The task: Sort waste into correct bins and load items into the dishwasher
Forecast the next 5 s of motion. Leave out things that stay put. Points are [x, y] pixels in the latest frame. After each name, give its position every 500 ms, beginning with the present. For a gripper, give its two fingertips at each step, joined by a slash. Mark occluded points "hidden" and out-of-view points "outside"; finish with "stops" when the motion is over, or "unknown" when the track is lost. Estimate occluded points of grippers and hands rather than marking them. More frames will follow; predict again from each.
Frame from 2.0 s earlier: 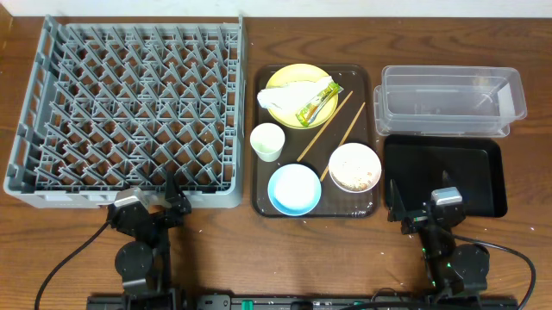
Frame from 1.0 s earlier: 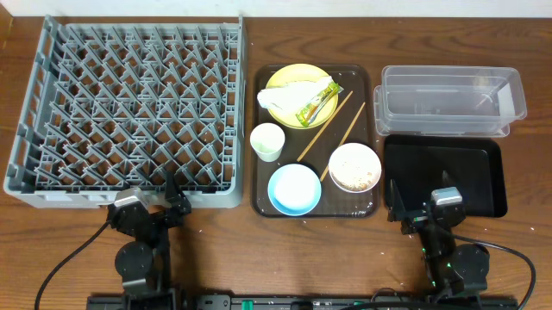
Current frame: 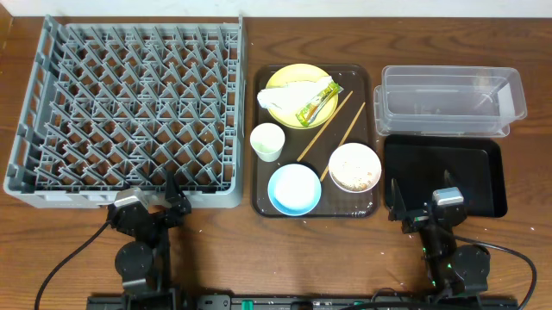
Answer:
robot's left gripper: [130, 184]/[171, 173] [133, 180]/[174, 171] [123, 167]/[170, 162] [112, 156]/[163, 151] [106, 146]/[159, 141] [118, 163]/[167, 158] [128, 182]/[175, 177] [131, 192]/[178, 186] stops
robot's right gripper: [395, 179]/[443, 172] [393, 177]/[442, 167] [400, 171]/[454, 158] [396, 152]/[450, 133] [373, 108]/[419, 80] [338, 61]/[374, 42] [321, 50]/[353, 40] [306, 57]/[342, 68] [293, 77]/[328, 93] [296, 80]/[329, 97] [291, 84]/[323, 101]

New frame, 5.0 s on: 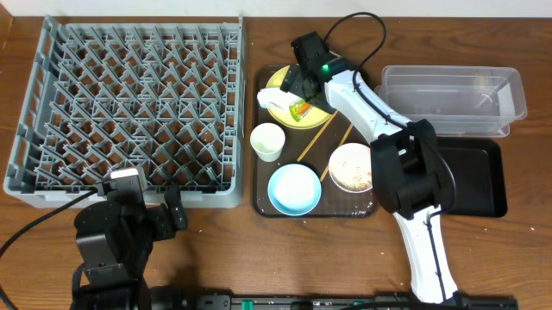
white paper napkin: [287, 97] [286, 106] [290, 109] [302, 108] [382, 99] [422, 104] [435, 119] stops
green snack wrapper: [309, 103] [303, 109] [309, 109] [316, 98] [399, 88] [436, 94] [441, 113] stops
robot's right gripper: [291, 84]/[323, 101] [306, 98]/[307, 99] [316, 95]/[316, 95] [322, 81]/[322, 81] [417, 64]/[417, 64] [463, 91]/[463, 91] [441, 81]/[473, 110] [369, 91]/[407, 99] [323, 152]/[348, 151] [323, 170]/[340, 170] [334, 169]/[334, 169]

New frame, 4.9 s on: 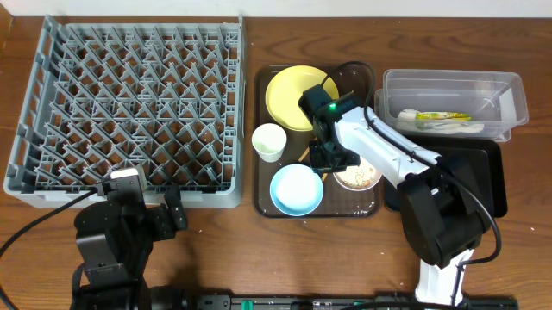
pinkish white bowl: [357, 166] [370, 153] [426, 158] [424, 160] [405, 162] [405, 167] [406, 172] [406, 173] [406, 174] [408, 173] [409, 170]
rice and food scraps: [357, 170] [371, 158] [429, 166] [432, 174] [421, 175] stops
robot's right gripper: [333, 169]/[333, 169] [348, 152]/[348, 152] [409, 150]/[409, 150] [421, 154]/[422, 154] [435, 145]/[435, 145] [448, 142]/[446, 145] [425, 137]/[429, 144] [380, 157]/[401, 157] [388, 174]/[402, 173] [392, 177]/[394, 177] [388, 175]/[388, 175]

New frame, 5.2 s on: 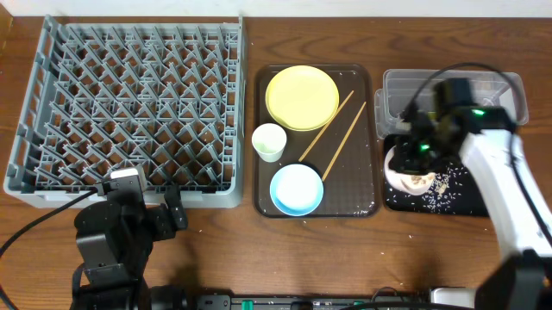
pinkish white bowl: [410, 170] [435, 152] [442, 154] [444, 154] [445, 155] [425, 159] [393, 164] [364, 170] [356, 176] stops
rice and food scraps: [423, 177] [436, 177] [440, 185] stops
robot's right gripper: [393, 164]/[393, 164] [430, 148]/[430, 148] [443, 154]/[443, 154] [450, 147]/[450, 147] [454, 148]/[454, 148] [436, 144]/[436, 144] [364, 156]/[364, 156] [340, 175]/[340, 175] [332, 184]/[343, 182] [310, 149]/[329, 145] [301, 153]/[320, 149]

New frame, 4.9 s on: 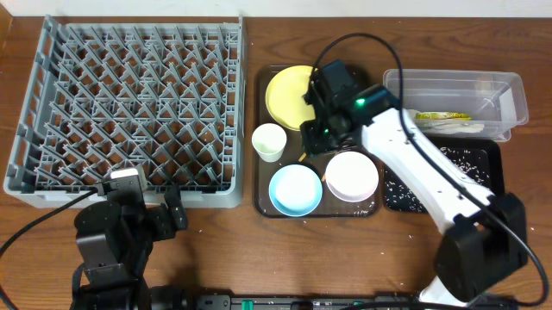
white cup: [269, 142] [269, 142] [269, 142] [269, 142] [269, 142] [269, 142] [269, 142] [269, 142] [277, 141] [302, 86] [282, 100]
robot's left gripper: [132, 192]/[178, 186] [132, 192]/[178, 186] [131, 192]/[178, 186] [132, 192]/[178, 186] [131, 192]/[178, 186] [132, 192]/[178, 186] [132, 192]/[178, 186] [131, 192]/[178, 186] [130, 187]/[174, 176] [169, 167]/[191, 142] [227, 171]/[229, 139]
robot's right gripper: [303, 148]/[322, 145] [301, 169]/[317, 164] [297, 161]/[311, 157] [281, 129]/[297, 129] [282, 125]/[298, 127] [279, 129]/[292, 130] [278, 130]/[291, 131] [280, 140]/[290, 141] [291, 141]/[291, 141] [315, 90]/[315, 90] [286, 98]/[286, 98]

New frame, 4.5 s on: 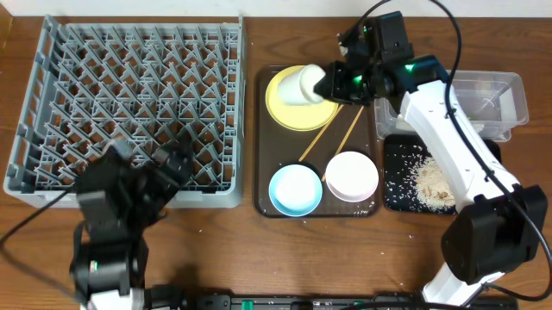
white cup: [302, 86] [282, 100] [263, 114] [245, 128] [233, 142] [232, 145] [234, 144] [236, 143] [233, 140] [222, 131] [210, 123]
robot's left gripper: [169, 167]/[191, 142] [227, 171]/[229, 139] [236, 162]/[239, 141] [236, 159]/[239, 140] [236, 159]/[239, 139] [236, 159]/[239, 139] [235, 158]/[238, 138] [232, 154]/[235, 138] [231, 149]/[233, 135] [224, 133]/[227, 119] [197, 137]/[208, 114]
robot's right gripper: [315, 90]/[315, 90] [286, 98]/[286, 98] [263, 116]/[263, 116] [247, 128]/[247, 128] [235, 141]/[235, 141] [237, 146]/[237, 146] [240, 151]/[240, 151] [241, 150]/[241, 150] [237, 144]/[245, 149] [280, 115]/[301, 125] [311, 100]/[349, 98]

